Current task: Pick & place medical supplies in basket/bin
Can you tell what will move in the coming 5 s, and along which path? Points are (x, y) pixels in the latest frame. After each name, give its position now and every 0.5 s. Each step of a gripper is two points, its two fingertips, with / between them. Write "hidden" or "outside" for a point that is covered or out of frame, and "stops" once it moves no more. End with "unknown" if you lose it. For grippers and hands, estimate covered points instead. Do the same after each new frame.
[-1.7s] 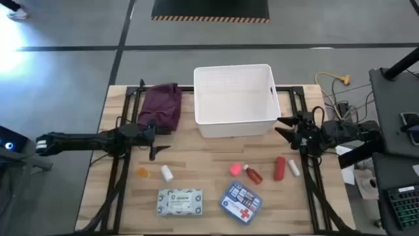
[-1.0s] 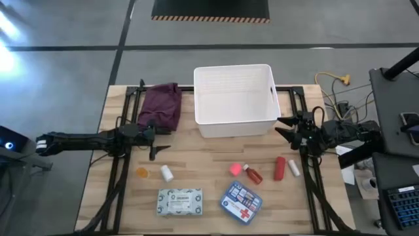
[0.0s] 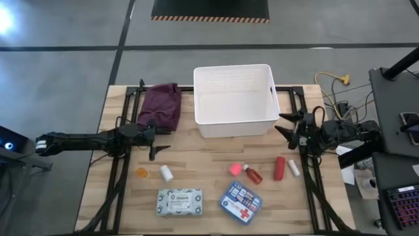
red bandage roll: (280, 168) (280, 168) (280, 168) (280, 168) (280, 168) (280, 168) (280, 168) (280, 168) (280, 168) (275, 170) (265, 167)
robot's right gripper: (275, 126)/(279, 115) (278, 121)/(281, 110) (287, 107)/(283, 104) (277, 104)/(275, 102) (272, 114)/(275, 112) (270, 147)/(280, 144) (286, 164)/(298, 159) (289, 169)/(298, 165) (292, 171)/(301, 170) (286, 177)/(296, 175) (273, 161)/(282, 160)

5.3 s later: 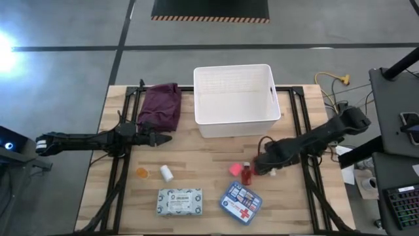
slim white gauze roll: (273, 168) (276, 170) (272, 170) (250, 119) hidden hidden (242, 99) stops
robot's left gripper: (171, 138)/(173, 139) (171, 138)/(173, 139) (171, 138)/(173, 139) (172, 137)/(173, 137) (172, 132)/(171, 137) (169, 142)/(170, 149) (162, 175)/(159, 186) (169, 169)/(163, 179) (172, 167)/(166, 176) (173, 172)/(169, 180) (173, 173)/(172, 179)
robot's right gripper: (269, 168)/(278, 166) (268, 170)/(277, 167) (266, 169)/(267, 168) (249, 99)/(250, 98) (235, 87)/(245, 78) (239, 112)/(248, 100) (246, 132)/(252, 117) (246, 132)/(252, 117) (246, 131)/(253, 117) (247, 131)/(255, 117) (252, 132)/(260, 118)

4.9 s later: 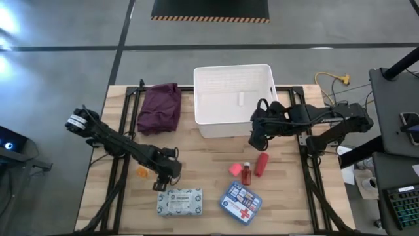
white pill bottle: hidden hidden (206, 87) (216, 93) (224, 97) stops
red bandage roll: (261, 165) (261, 165) (261, 165) (261, 165) (261, 165) (261, 165) (261, 167) (259, 171) (246, 154) (243, 126) (240, 98)
robot's left gripper: (173, 173)/(171, 179) (176, 158)/(176, 165) (206, 81)/(209, 87) (212, 73)/(219, 84) (191, 104)/(198, 116) (167, 116)/(176, 124) (159, 114)/(166, 121) (152, 116)/(160, 125) (153, 126)/(159, 136) (156, 130)/(163, 139) (145, 139)/(154, 145)
robot's right gripper: (251, 132)/(260, 118) (257, 122)/(267, 109) (264, 117)/(274, 104) (271, 127)/(281, 115) (272, 153)/(285, 148) (259, 158)/(272, 159) (256, 164)/(269, 164) (256, 173)/(261, 173) (245, 131)/(249, 130) (251, 79)/(261, 76) (239, 85)/(252, 76)

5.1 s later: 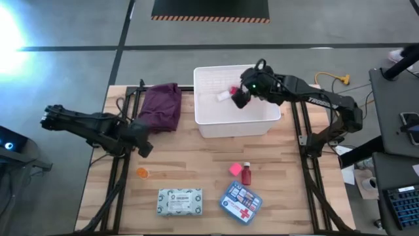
orange pill bottle: (143, 173) (143, 173) hidden hidden (143, 173) (148, 166) (172, 118) (202, 92) (227, 104) stops
robot's left gripper: (140, 142)/(150, 149) (142, 155)/(145, 167) (144, 164)/(143, 178) (142, 163)/(140, 176) (143, 167)/(142, 177) (147, 166)/(147, 173) (167, 114)/(171, 122) (199, 83)/(203, 88) (196, 89)/(201, 99) (172, 102)/(178, 113) (158, 111)/(163, 120)
robot's right gripper: (236, 89)/(247, 79) (232, 96)/(240, 85) (231, 96)/(240, 85) (231, 97)/(240, 87) (231, 97)/(240, 88) (231, 98)/(240, 88) (242, 92)/(251, 84) (250, 96)/(259, 88) (252, 107)/(261, 100) (257, 145)/(265, 138) (253, 172)/(261, 167)

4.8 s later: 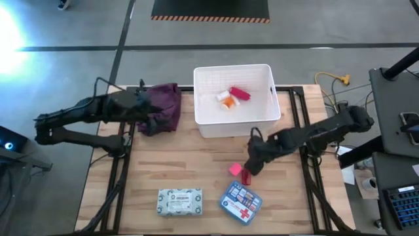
red medicine bottle with white cap: (246, 174) (246, 174) (246, 174) (243, 143) (248, 95) (249, 100) (250, 109) stops
robot's left gripper: (163, 109)/(168, 119) (156, 112)/(161, 120) (156, 112)/(161, 120) (156, 112)/(161, 120) (159, 113)/(164, 121) (163, 124)/(166, 132) (160, 156)/(159, 166) (161, 159)/(161, 168) (160, 152)/(161, 162) stops
robot's right gripper: (250, 165)/(256, 158) (243, 178)/(253, 175) (240, 180)/(250, 176) (241, 153)/(245, 150) (244, 91)/(253, 88) (241, 89)/(256, 80) (240, 125)/(253, 119) (236, 162)/(251, 162) (228, 166)/(242, 169) stops

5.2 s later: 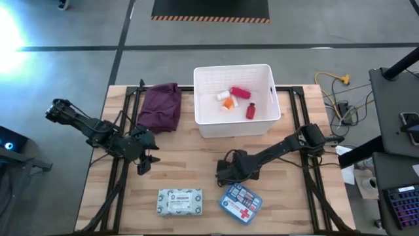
orange pill bottle: (227, 105) (227, 105) (227, 105) (217, 106) (206, 109) stops
pink bandage roll: hidden hidden (252, 87) (228, 97) (219, 104) stops
patterned pack of wipes: (179, 202) (179, 202) (179, 202) (179, 202) (179, 202) (179, 202) (181, 195) (182, 190) (184, 185) (182, 184) (180, 183)
robot's left gripper: (159, 150)/(160, 159) (160, 147)/(162, 156) (160, 142)/(163, 152) (160, 145)/(163, 154) (163, 185)/(163, 194) (164, 216)/(169, 223) (171, 212)/(176, 216) (162, 185)/(168, 188) (170, 181)/(174, 181) (174, 175)/(177, 175) (174, 176)/(178, 178)
robot's right gripper: (229, 169)/(240, 171) (225, 155)/(231, 154) (247, 80)/(257, 80) (249, 68)/(263, 64) (243, 156)/(252, 142) (203, 191)/(207, 178) (190, 192)/(194, 180) (186, 189)/(192, 179) stops

